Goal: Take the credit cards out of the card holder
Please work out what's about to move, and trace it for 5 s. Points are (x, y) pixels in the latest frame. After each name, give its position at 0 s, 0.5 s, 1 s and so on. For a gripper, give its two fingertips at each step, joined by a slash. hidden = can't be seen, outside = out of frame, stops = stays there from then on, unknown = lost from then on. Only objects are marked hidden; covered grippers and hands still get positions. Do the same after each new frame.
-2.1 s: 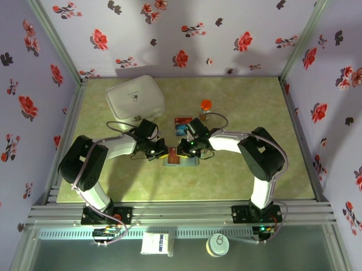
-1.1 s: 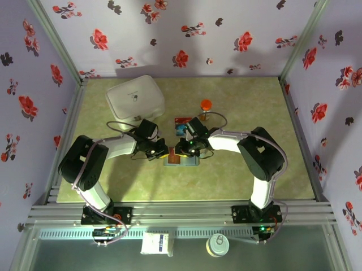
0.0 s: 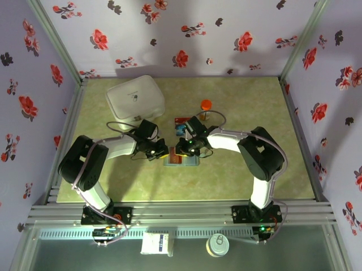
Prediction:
robot's right gripper: (177, 153)/(180, 154) (178, 151)/(182, 152) (179, 153)/(183, 154) (179, 153)/(183, 154) (181, 153)/(185, 154) (181, 154)/(184, 155) (181, 152)/(183, 153) (185, 153)/(186, 154) (191, 152)/(191, 152) (187, 153)/(189, 154) (184, 153)/(187, 154)

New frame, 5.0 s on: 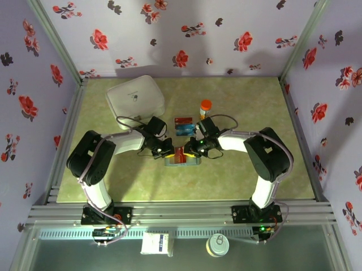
first red credit card: (180, 155) (180, 155) (182, 153) (190, 145) (192, 125) (185, 115) (184, 118) stops
robot's left gripper: (174, 155)/(174, 155) (174, 155)/(174, 155) (174, 155)/(174, 155) (173, 153)/(173, 153) (166, 153)/(166, 153) (162, 156)/(163, 156) (161, 157)/(162, 157) (161, 157)/(162, 157) (163, 155)/(163, 155) (165, 155)/(165, 155) (166, 155)/(166, 155)
robot's right gripper: (184, 153)/(187, 154) (183, 152)/(184, 153) (186, 151)/(187, 151) (193, 141)/(193, 141) (193, 122)/(193, 122) (185, 112)/(185, 112) (184, 116)/(184, 116) (185, 118)/(186, 116) (181, 122)/(183, 119) (181, 138)/(182, 137) (174, 150)/(177, 151)

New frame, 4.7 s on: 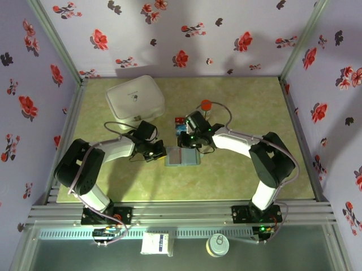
robot's left gripper: (166, 155)/(166, 155) (166, 155)/(166, 155) (166, 156)/(166, 156) (166, 156)/(166, 156) (170, 150)/(170, 150) (174, 151)/(177, 150) (173, 154)/(177, 152) (176, 153)/(178, 152) (177, 152)/(178, 152) (186, 148)/(188, 148) (191, 151)/(195, 149)
robot's right gripper: (179, 144)/(180, 144) (173, 152)/(176, 153) (174, 154)/(177, 155) (178, 154)/(181, 155) (179, 154)/(182, 155) (180, 153)/(183, 155) (180, 153)/(183, 155) (180, 153)/(183, 154) (184, 149)/(187, 151) (197, 142)/(200, 143) (201, 146)/(204, 148)

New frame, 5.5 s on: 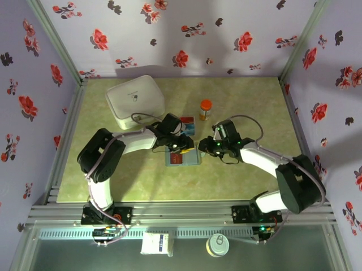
robot's left gripper: (190, 150)/(193, 148) (176, 152)/(178, 151) (170, 154)/(170, 154) stops
robot's right gripper: (199, 147)/(203, 149) (187, 150)/(190, 151) (182, 148)/(185, 149) (177, 152)/(181, 153) (177, 154)/(180, 155) (178, 154)/(182, 155) (179, 154)/(183, 155) stops

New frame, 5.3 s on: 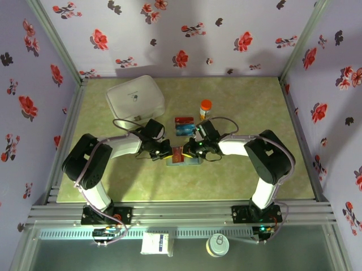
second red credit card: (178, 155) (179, 154) (181, 152) (187, 145) (192, 139) (192, 129) (189, 116) (187, 117) (186, 117) stops
robot's left gripper: (172, 155)/(172, 155) (172, 155)/(172, 155) (172, 155)/(172, 155) (171, 155)/(171, 155) (169, 154)/(169, 154) (168, 154)/(168, 154) (165, 157)/(165, 157) (164, 155)/(164, 155) (162, 158)/(163, 158) stops
robot's right gripper: (183, 153)/(184, 153) (182, 152)/(182, 152) (188, 151)/(189, 151) (195, 147)/(195, 147) (198, 141)/(198, 141) (195, 129)/(195, 129) (190, 115)/(190, 115) (187, 115)/(187, 115) (185, 115)/(185, 114) (184, 113)/(184, 113) (184, 117)/(184, 114)

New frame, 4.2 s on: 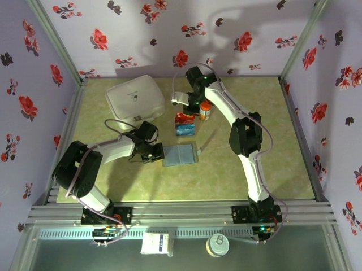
robot's left gripper: (162, 158)/(163, 158) (162, 159)/(162, 158) (161, 157)/(161, 157) (162, 157)/(162, 157) (163, 155)/(163, 155) (163, 155)/(163, 155) (163, 155)/(163, 155) (153, 148)/(156, 147) (124, 145)/(142, 139) (99, 146)/(119, 139) (93, 141)/(113, 136)
robot's right gripper: (185, 114)/(185, 113) (184, 115)/(184, 114) (185, 118)/(186, 115) (180, 127)/(182, 126) (170, 147)/(173, 147) (170, 154)/(172, 154) (173, 153)/(176, 154) (180, 142)/(186, 143) (208, 135)/(227, 136) (235, 131)/(255, 131) (241, 125)/(261, 126)

